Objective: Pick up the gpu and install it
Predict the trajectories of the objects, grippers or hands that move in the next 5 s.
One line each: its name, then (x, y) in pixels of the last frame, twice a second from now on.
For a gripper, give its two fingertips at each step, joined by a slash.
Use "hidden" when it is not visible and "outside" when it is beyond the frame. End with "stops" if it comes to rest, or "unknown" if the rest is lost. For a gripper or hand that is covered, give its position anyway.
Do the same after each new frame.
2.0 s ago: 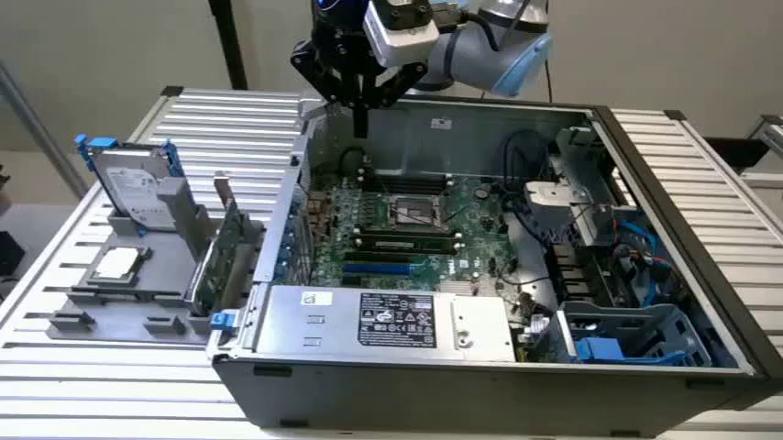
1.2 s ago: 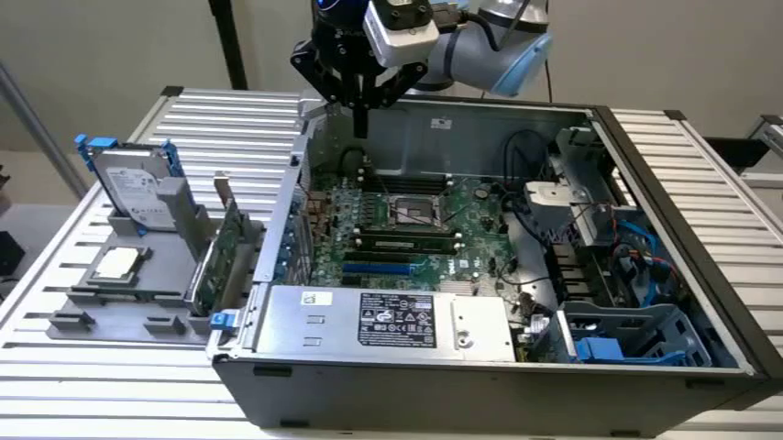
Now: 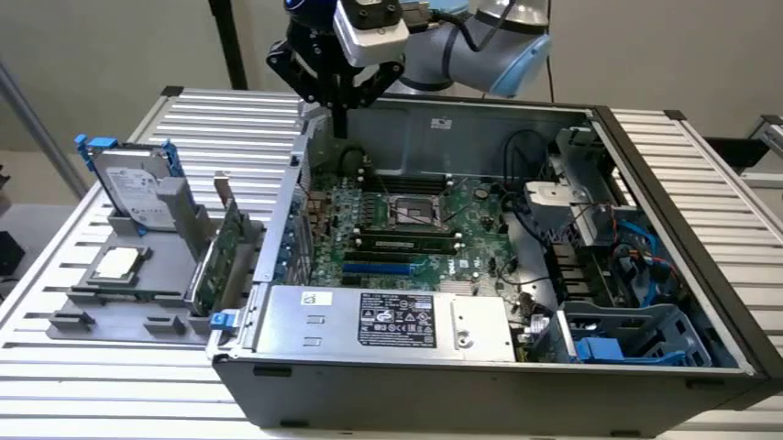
gripper: (341, 134)/(341, 134) (319, 136)/(319, 136) (297, 139)/(297, 139) (275, 144)/(275, 144) (257, 150)/(257, 150) (240, 157)/(240, 157) (223, 164)/(223, 164) (205, 171)/(205, 171) (187, 178)/(187, 178) stops

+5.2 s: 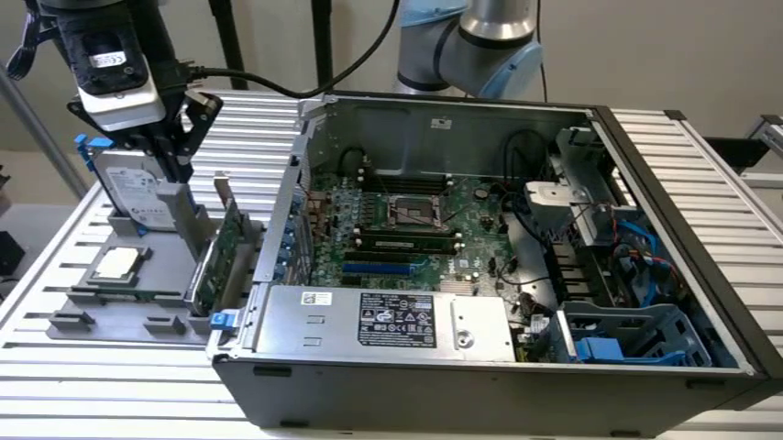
gripper: (182, 180)/(182, 180) (182, 180)/(182, 180) (184, 186)/(184, 186) (186, 192)/(186, 192) (189, 198)/(189, 198) (192, 204)/(192, 204) (194, 210)/(194, 210) (197, 216)/(197, 216) (233, 217)/(158, 213) (235, 225)/(160, 221) (237, 231)/(164, 227)

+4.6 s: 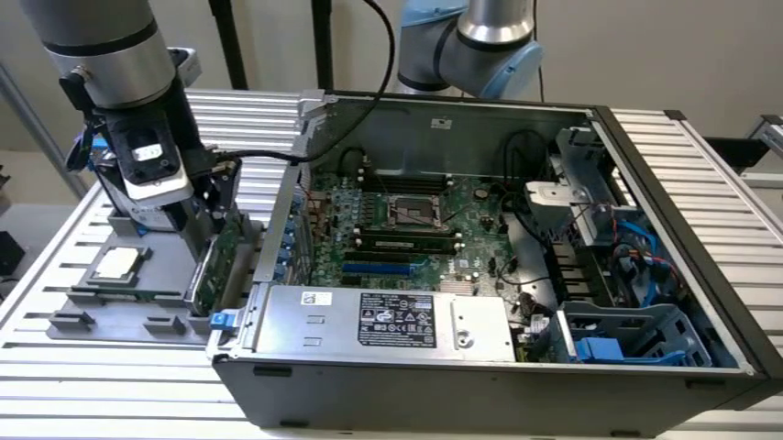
gripper: (235, 226)/(161, 222) (237, 232)/(164, 228) (239, 237)/(166, 233) (239, 242)/(168, 238) (240, 247)/(170, 243) (242, 252)/(173, 248) (243, 254)/(175, 250) (243, 254)/(175, 250) (243, 253)/(176, 249) (242, 253)/(175, 249) (212, 258)/(212, 258)

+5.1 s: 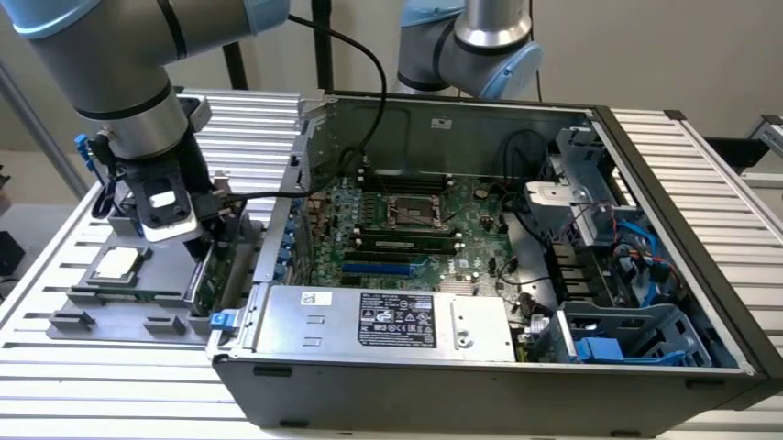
green graphics card: (215, 257) (215, 257) (215, 257) (215, 257) (215, 257) (214, 257) (214, 257) (213, 255) (210, 248) (206, 240) (201, 229)
gripper: (212, 258)/(212, 258) (213, 258)/(213, 258) (214, 258)/(214, 258) (214, 258)/(214, 258) (213, 258)/(213, 258) (213, 257)/(213, 257) (213, 257)/(213, 257) (212, 257)/(212, 257) (208, 248)/(208, 248) (203, 235)/(203, 235) (198, 223)/(198, 223)

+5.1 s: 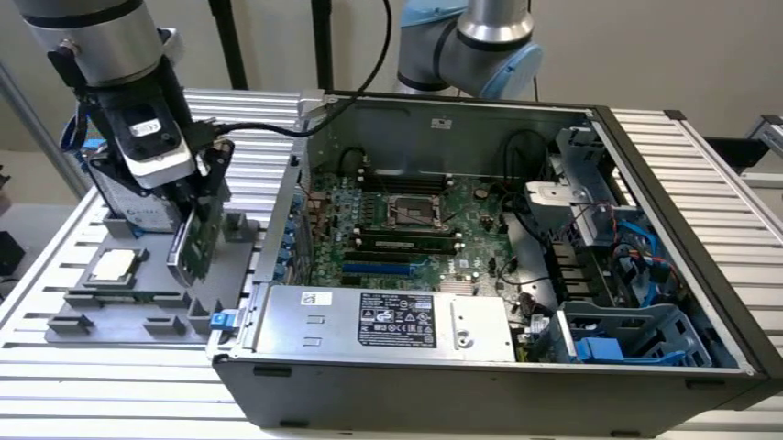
green graphics card: (199, 227) (196, 217) (192, 207) (190, 193) (193, 178) (205, 164) (219, 152) (236, 146) (262, 146) (288, 150) (316, 155)
gripper: (197, 220)/(197, 220) (192, 206)/(192, 206) (187, 192)/(187, 192) (186, 178)/(186, 178) (191, 162)/(191, 162) (202, 145)/(202, 145) (217, 127)/(217, 127) (237, 117)/(237, 117) (263, 119)/(263, 119) (291, 121)/(291, 121) (319, 130)/(319, 130)

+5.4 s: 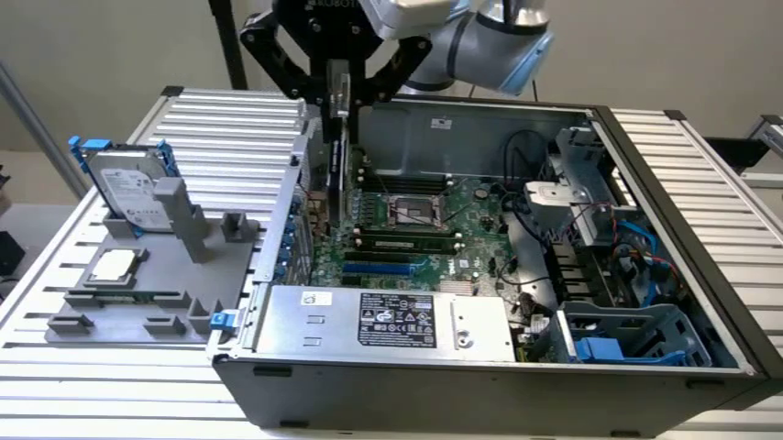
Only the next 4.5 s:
green graphics card: (338, 159) (363, 163) (389, 168) (412, 174) (422, 180) (424, 183) (426, 186) stops
gripper: (341, 137)/(341, 137) (367, 144)/(367, 144) (392, 148)/(392, 148) (415, 151)/(415, 151) (422, 158)/(422, 158) (425, 162)/(425, 162) stops

